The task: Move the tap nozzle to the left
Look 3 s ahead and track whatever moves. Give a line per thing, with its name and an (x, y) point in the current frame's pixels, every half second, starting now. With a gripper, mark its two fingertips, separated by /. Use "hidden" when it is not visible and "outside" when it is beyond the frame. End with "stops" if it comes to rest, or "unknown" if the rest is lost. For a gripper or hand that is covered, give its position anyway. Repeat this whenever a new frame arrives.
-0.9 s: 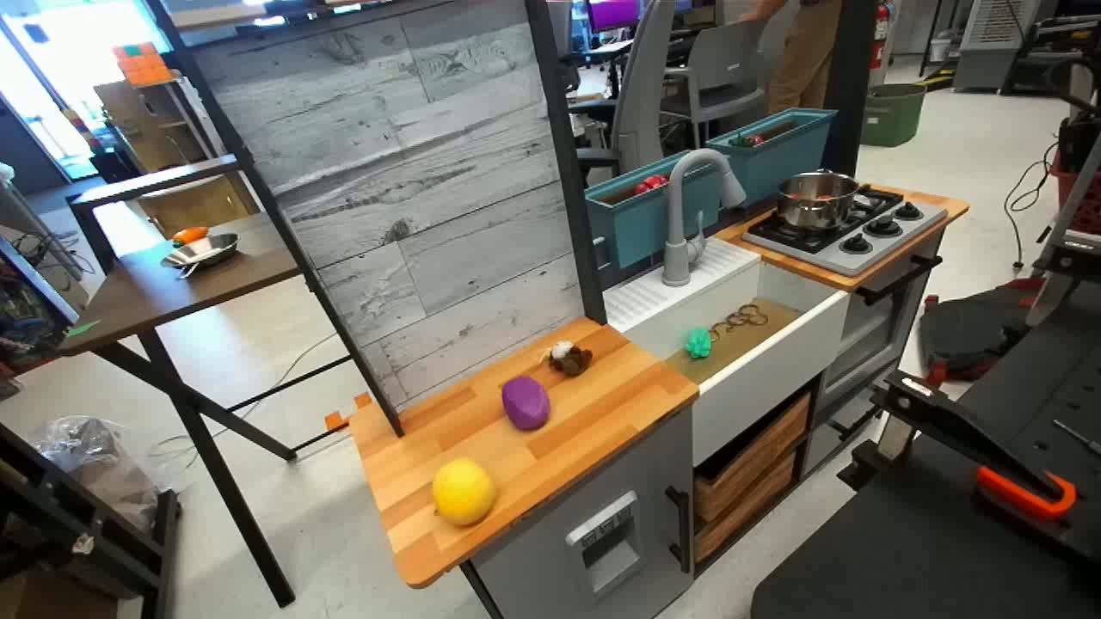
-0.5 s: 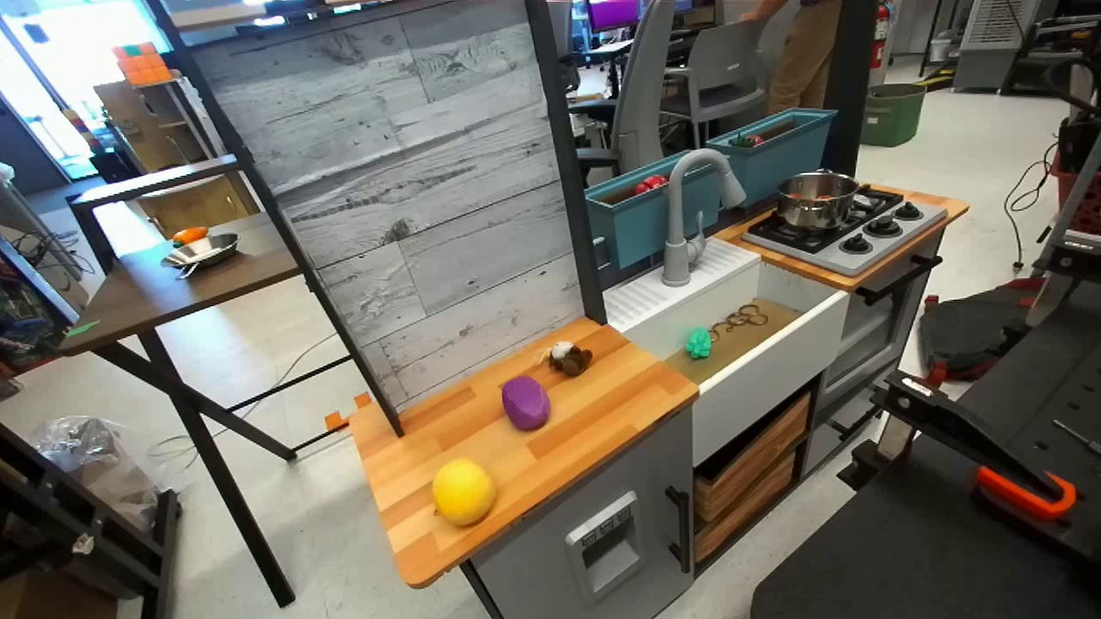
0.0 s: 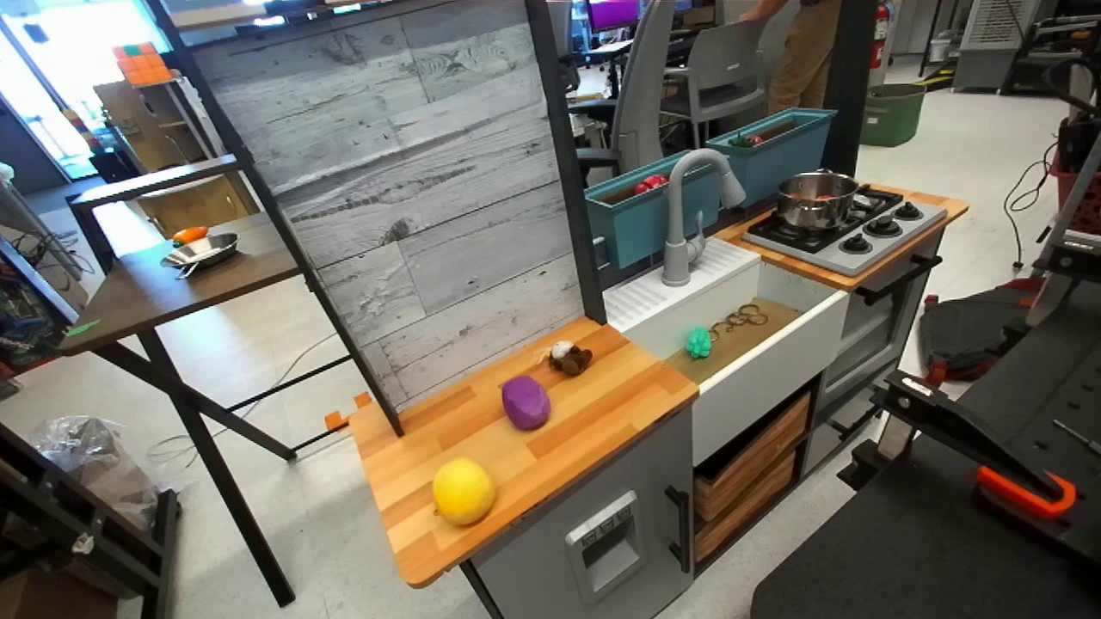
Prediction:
gripper: outside (1047, 78)/(961, 112) (941, 136)/(884, 180) (862, 196)/(804, 219) (789, 181)/(733, 185) (768, 178)/(715, 177) (755, 200)/(704, 203)

